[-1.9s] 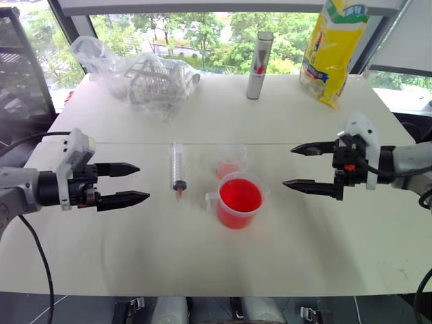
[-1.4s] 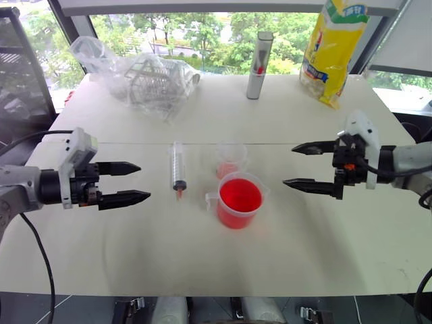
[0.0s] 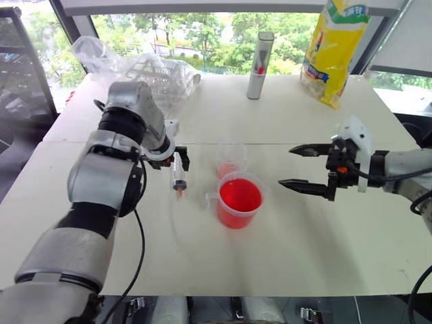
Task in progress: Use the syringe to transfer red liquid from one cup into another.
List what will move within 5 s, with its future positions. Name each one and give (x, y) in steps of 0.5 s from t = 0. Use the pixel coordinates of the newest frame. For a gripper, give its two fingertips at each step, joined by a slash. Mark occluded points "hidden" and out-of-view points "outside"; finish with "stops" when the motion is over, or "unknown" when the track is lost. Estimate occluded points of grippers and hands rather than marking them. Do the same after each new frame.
clear plastic syringe: (178, 167) (178, 167) (178, 167) (174, 154) (185, 97) (226, 83) (248, 135) (252, 167) stops
left gripper: (158, 169)/(186, 170) (164, 172)/(193, 172) (171, 171)/(186, 171) (169, 158)/(184, 159) (184, 102)/(198, 104) (227, 88)/(244, 97) (246, 142)/(259, 159) (248, 164)/(262, 182) (247, 165)/(260, 183) stops
right gripper: (288, 151)/(278, 182) (288, 150)/(277, 181) (288, 151)/(277, 182) (288, 151)/(277, 182) (290, 149)/(279, 179) (301, 145)/(286, 175) (310, 143)/(293, 173) (307, 131)/(291, 159) (288, 132)/(274, 157) (269, 134)/(257, 156) (255, 138)/(251, 148)

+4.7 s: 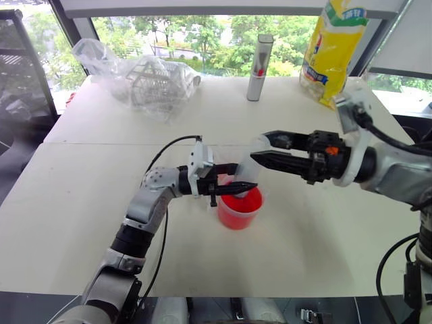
right gripper: (262, 134)/(250, 155) (255, 138)/(251, 147) (254, 137)/(251, 144) (254, 135)/(251, 142) (254, 133)/(251, 140) (254, 131)/(252, 138) (254, 130)/(252, 137) (255, 129)/(252, 136) (255, 128)/(252, 135) (255, 127)/(253, 133) (263, 114)/(259, 123)

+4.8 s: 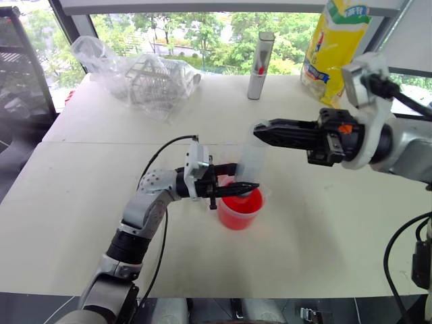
clear plastic syringe: (250, 163) (254, 176) (257, 171) (252, 142) (245, 122) (237, 114) (235, 116) (236, 120) (236, 125) (235, 128) (234, 130)
left gripper: (246, 167)/(260, 185) (248, 179)/(259, 198) (250, 172)/(263, 191) (247, 148)/(262, 164) (243, 131)/(259, 144) (235, 119)/(249, 130) (233, 120)/(247, 130) (233, 124)/(247, 134) (234, 128)/(247, 138) stops
right gripper: (256, 126)/(253, 133) (273, 97)/(267, 109) (285, 84)/(272, 109) (288, 83)/(275, 106) (288, 81)/(274, 104) (278, 79)/(262, 103) (264, 81)/(251, 100) (249, 83)/(241, 96) (234, 86)/(231, 92) (233, 90)/(230, 96) (233, 95)/(229, 100)

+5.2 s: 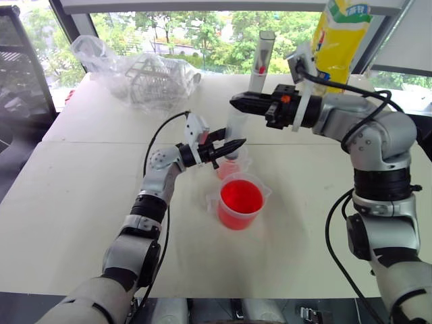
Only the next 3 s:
clear plastic syringe: (234, 130) (236, 125) (238, 119) (215, 113) (184, 153) (186, 191) (191, 192)
left gripper: (233, 130)/(246, 140) (235, 125)/(248, 136) (237, 120)/(251, 130) (216, 114)/(229, 122) (187, 150)/(196, 154) (187, 183)/(196, 190) (187, 183)/(199, 191)
right gripper: (233, 97)/(229, 102) (254, 89)/(245, 101) (281, 79)/(265, 99) (281, 101)/(264, 118) (278, 109)/(261, 125) (277, 114)/(260, 130) (277, 117)/(260, 132)

